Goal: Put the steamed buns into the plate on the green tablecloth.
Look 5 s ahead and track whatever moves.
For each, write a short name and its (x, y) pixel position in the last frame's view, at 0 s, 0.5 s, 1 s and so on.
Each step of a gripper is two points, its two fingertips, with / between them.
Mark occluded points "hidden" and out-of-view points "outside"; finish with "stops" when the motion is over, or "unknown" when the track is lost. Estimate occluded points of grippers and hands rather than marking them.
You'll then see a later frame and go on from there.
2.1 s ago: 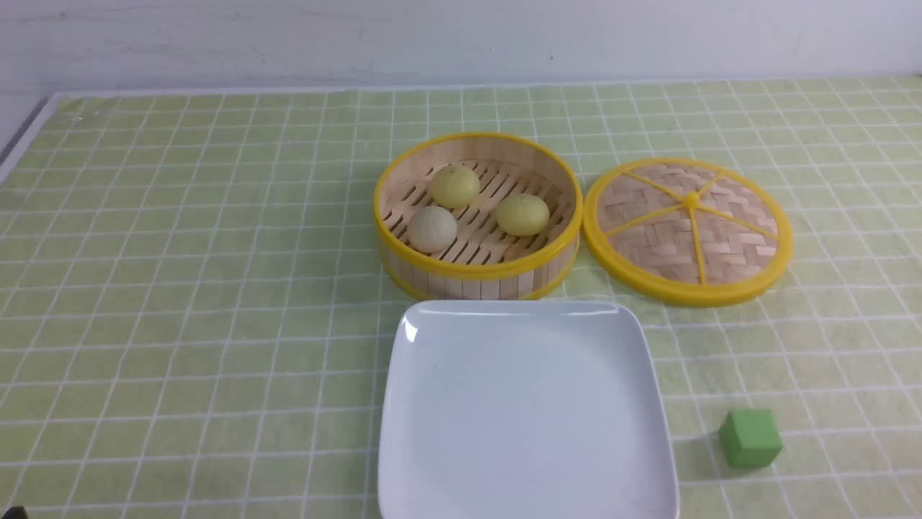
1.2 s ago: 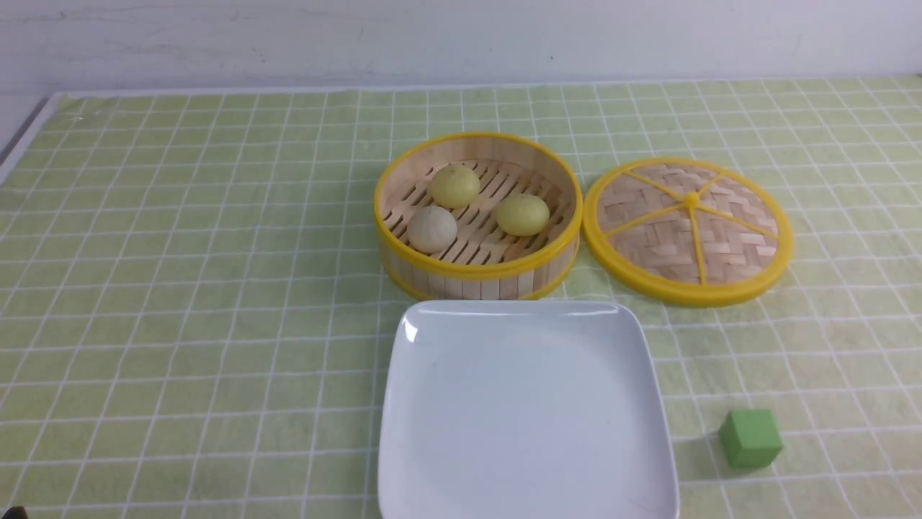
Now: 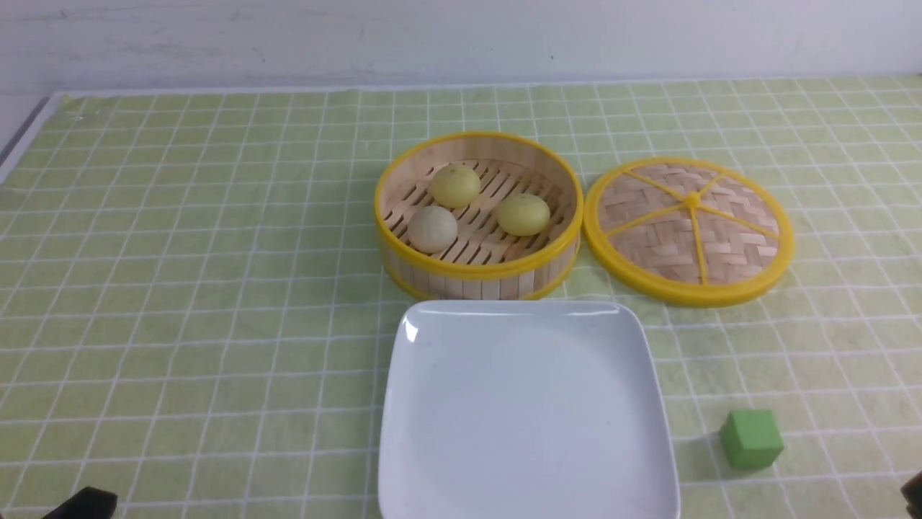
yellow steamed bun: (521, 215) (521, 215) (521, 215) (524, 213) (537, 212) (586, 355) (583, 366) (581, 378) stops
robot's left gripper: outside/(99, 504) outside outside outside/(142, 517) outside/(142, 514) outside/(140, 515) (112, 512)/(143, 502) (252, 367)/(253, 366) (391, 213)/(434, 213) (423, 238)/(445, 241) (404, 130)/(408, 130)
robot's right gripper: (913, 490)/(919, 509) outside (620, 320)/(638, 316) (522, 212)/(554, 202) (541, 202)/(543, 201) (593, 344)/(597, 343) (623, 329)/(665, 313) (869, 465)/(869, 465) (862, 486)/(863, 485) stops

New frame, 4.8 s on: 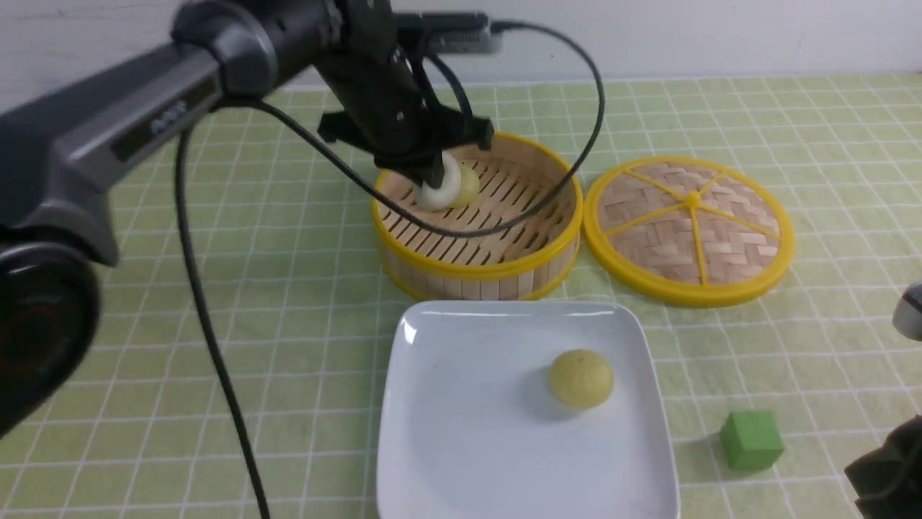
white steamed bun: (436, 182) (442, 310) (458, 383) (459, 402) stops
yellow steamed bun: (454, 185) (454, 185) hidden (451, 186) (453, 142) (455, 87) (457, 32) (511, 289) (542, 446) (538, 451) (534, 454)
robot's left gripper: (434, 180)/(437, 180) (434, 299)/(439, 300) (440, 367)/(479, 376) (488, 231)/(488, 231) (418, 185)/(447, 176) (430, 197)/(458, 193) (453, 14)/(455, 13) (483, 333)/(486, 334) (540, 438)/(552, 442) (535, 373)/(603, 390) (527, 309)/(527, 309)
robot's right gripper: (857, 481)/(860, 479) (856, 480)/(860, 478) (855, 481)/(861, 477) (848, 479)/(856, 474) (840, 467)/(850, 461) (835, 461)/(847, 454) (833, 462)/(848, 454) (834, 462)/(849, 454) (837, 462)/(854, 452) outside outside

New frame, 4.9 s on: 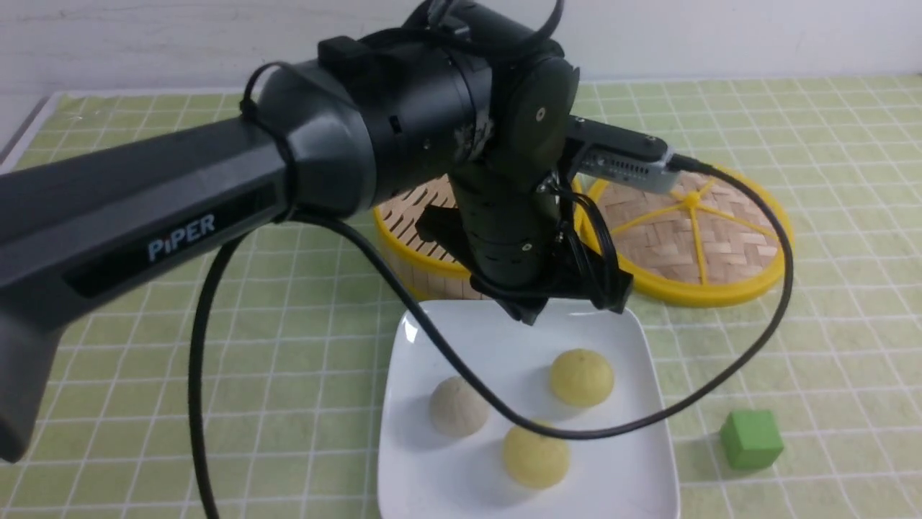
robot's left gripper: (529, 311)/(536, 314) (526, 308)/(527, 308) (510, 286)/(510, 286) (469, 200)/(471, 201) (279, 59)/(282, 60) (143, 324)/(145, 326) (255, 459)/(258, 461) outside (106, 475)/(113, 475) outside outside

